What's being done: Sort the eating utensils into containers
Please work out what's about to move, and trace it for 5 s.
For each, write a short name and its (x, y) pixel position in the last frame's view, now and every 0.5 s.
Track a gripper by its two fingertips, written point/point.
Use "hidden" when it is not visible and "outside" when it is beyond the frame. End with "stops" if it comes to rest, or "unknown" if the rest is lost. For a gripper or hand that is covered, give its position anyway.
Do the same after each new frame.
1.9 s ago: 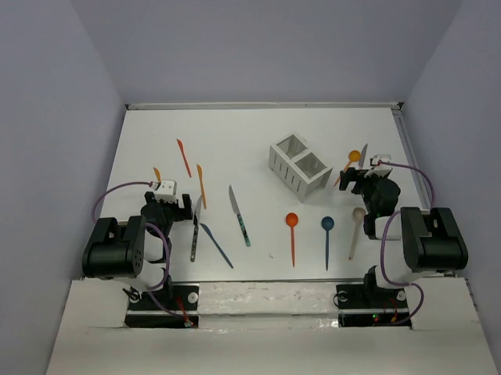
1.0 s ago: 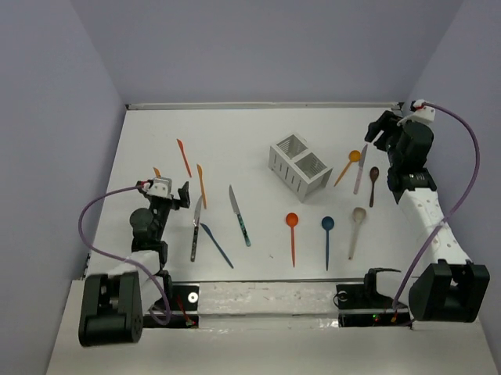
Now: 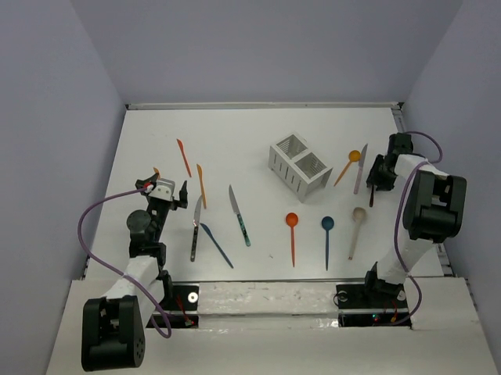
dark brown wooden spoon: (373, 185) (376, 186) (339, 108) (293, 121) (290, 134) (291, 143) stops
steel knife with pink handle: (360, 169) (360, 169) hidden (360, 169) (360, 169) hidden (360, 169) (360, 169) (361, 169) (369, 161) (351, 107)
left gripper: (157, 173)/(186, 180) (157, 174)/(186, 181) (158, 174)/(187, 182) (158, 173)/(186, 180) (158, 173)/(186, 180) (159, 172)/(187, 180) (152, 172)/(181, 178) (124, 156)/(163, 158) (114, 165)/(153, 163) (115, 166)/(154, 164) (116, 168)/(155, 167)
right gripper: (368, 185)/(382, 189) (373, 186)/(377, 187) (332, 118)/(336, 120) (290, 125)/(294, 126) (287, 138)/(292, 139) (308, 136)/(319, 142) (339, 155)/(359, 163) (350, 166)/(368, 174) (355, 169)/(364, 172) (365, 162)/(371, 164) (343, 117)/(348, 120)

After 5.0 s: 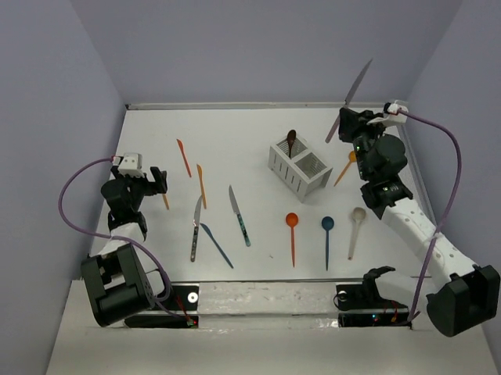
steel knife with pink handle: (349, 101) (326, 130) (321, 144) (316, 150) stops
beige spoon: (355, 231) (355, 231) (355, 231) (355, 231) (355, 231) (355, 231) (355, 231) (351, 225) (357, 204) (332, 157) (295, 120)
left gripper: (116, 168)/(155, 167) (117, 171)/(157, 171) (118, 172)/(157, 172) (118, 172)/(157, 173) (118, 173)/(158, 174) (118, 173)/(158, 175) stops
right gripper: (341, 112)/(345, 115) (319, 142)/(323, 144) (314, 153)/(319, 155) (336, 157)/(346, 164) (343, 186)/(363, 196) (344, 207)/(369, 223) (347, 215)/(366, 227) (348, 219)/(355, 223) (355, 201)/(360, 205) (331, 154)/(335, 157) (292, 116)/(297, 117)

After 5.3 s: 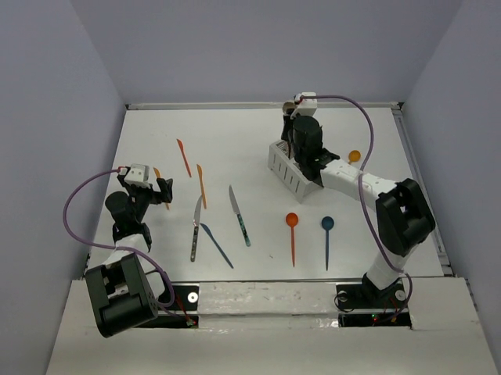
beige spoon: (289, 127) (285, 144) (285, 143) (286, 142) (286, 142) (286, 142) (286, 142) (286, 142) hidden (286, 142) (286, 142)
yellow-orange plastic knife: (161, 188) (161, 188) (161, 188) (161, 188) (161, 189) (160, 189) (161, 185) (161, 164) (162, 141) (170, 138) (179, 140)
left gripper: (121, 176)/(160, 179) (121, 173)/(159, 175) (125, 153)/(159, 153) (141, 184)/(167, 186) (151, 186)/(165, 187) (158, 187)/(164, 188) (158, 186)/(164, 186) (158, 169)/(163, 170) (159, 147)/(163, 146) (167, 144)/(171, 142) (176, 148)/(180, 145)
right gripper: (285, 122)/(290, 123) (278, 146)/(289, 151) (283, 145)/(297, 149) (285, 156)/(300, 160) (288, 161)/(302, 164) (294, 160)/(307, 164) (294, 157)/(307, 164) (264, 146)/(276, 162) (200, 150)/(218, 164) (177, 155)/(194, 167) (176, 154)/(187, 163)

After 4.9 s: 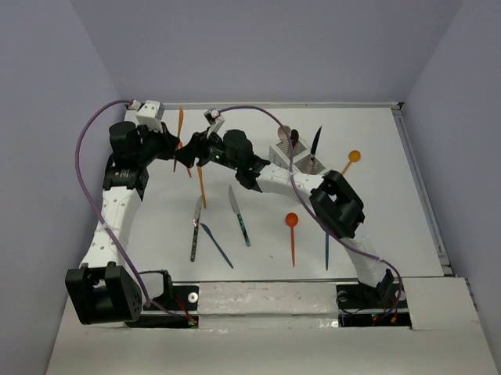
yellow-orange plastic knife: (178, 139) (182, 141) (216, 148) (311, 128) (316, 153) (320, 165) (322, 170) stops
yellow-orange plastic spoon: (348, 166) (348, 166) (348, 166) hidden (348, 166) (348, 166) (348, 166) (348, 166) (349, 167) (344, 140) (304, 112)
left gripper: (175, 147)/(179, 144) (178, 149)/(182, 147) (176, 135)/(191, 151) (166, 141)/(178, 157) (163, 142)/(175, 159) (163, 142)/(175, 159) (162, 143)/(174, 159) (161, 144)/(173, 160) (157, 143)/(171, 159) stops
right gripper: (175, 155)/(189, 166) (178, 151)/(182, 154) (210, 157)/(214, 160) (303, 135)/(307, 139) (311, 160)/(316, 162) (324, 167)/(335, 173) (359, 154)/(375, 165) (347, 155)/(365, 166) (347, 160)/(356, 165) (340, 137)/(346, 140) (301, 111)/(306, 112)

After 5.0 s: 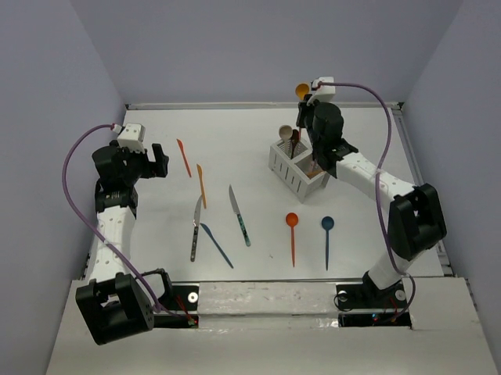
yellow-orange plastic spoon: (301, 110) (293, 130) (292, 141) stops
blue plastic spoon: (327, 241) (327, 241) (327, 241) (327, 241) (327, 241) (326, 235) (321, 210) (297, 114) (289, 128) (292, 142) (293, 144)
left gripper: (155, 145)/(168, 159) (155, 145)/(168, 159) (155, 145)/(168, 159) (156, 149)/(168, 164) (157, 154)/(168, 170) (157, 155)/(168, 170) (157, 154)/(168, 170) (158, 159)/(170, 173) (161, 164)/(173, 175) (162, 166)/(174, 176) (160, 156)/(176, 165)
right gripper: (298, 109)/(304, 110) (291, 129)/(296, 130) (288, 147)/(298, 152) (307, 160)/(317, 174) (322, 229)/(339, 233) (323, 228)/(329, 230) (320, 203)/(325, 206) (295, 107)/(299, 109) (284, 123)/(291, 124) (286, 144)/(297, 147) (291, 151)/(304, 154)

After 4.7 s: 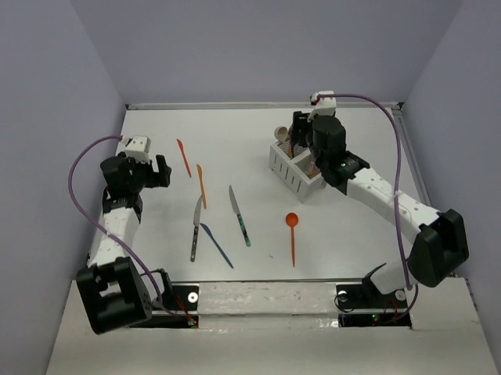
red-orange plastic knife: (184, 158) (184, 158) (183, 158) (180, 159) (177, 162) (177, 147) (190, 134) (201, 137) (204, 140) (207, 148) (213, 155)
left gripper: (159, 155)/(171, 170) (160, 156)/(180, 161) (165, 157)/(185, 158) (172, 159)/(183, 160) (174, 163)/(179, 163) (173, 156)/(177, 157) (184, 142)/(189, 143) (196, 142)/(200, 143) (199, 144)/(204, 146) (196, 141)/(204, 146) (191, 141)/(199, 144)
right gripper: (292, 142)/(305, 145) (290, 156)/(303, 160) (291, 166)/(305, 169) (295, 169)/(308, 172) (299, 168)/(312, 172) (277, 159)/(289, 172) (227, 142)/(243, 156) (205, 131)/(222, 146) (204, 130)/(215, 141) (204, 139)/(210, 142) (212, 142)/(217, 145)

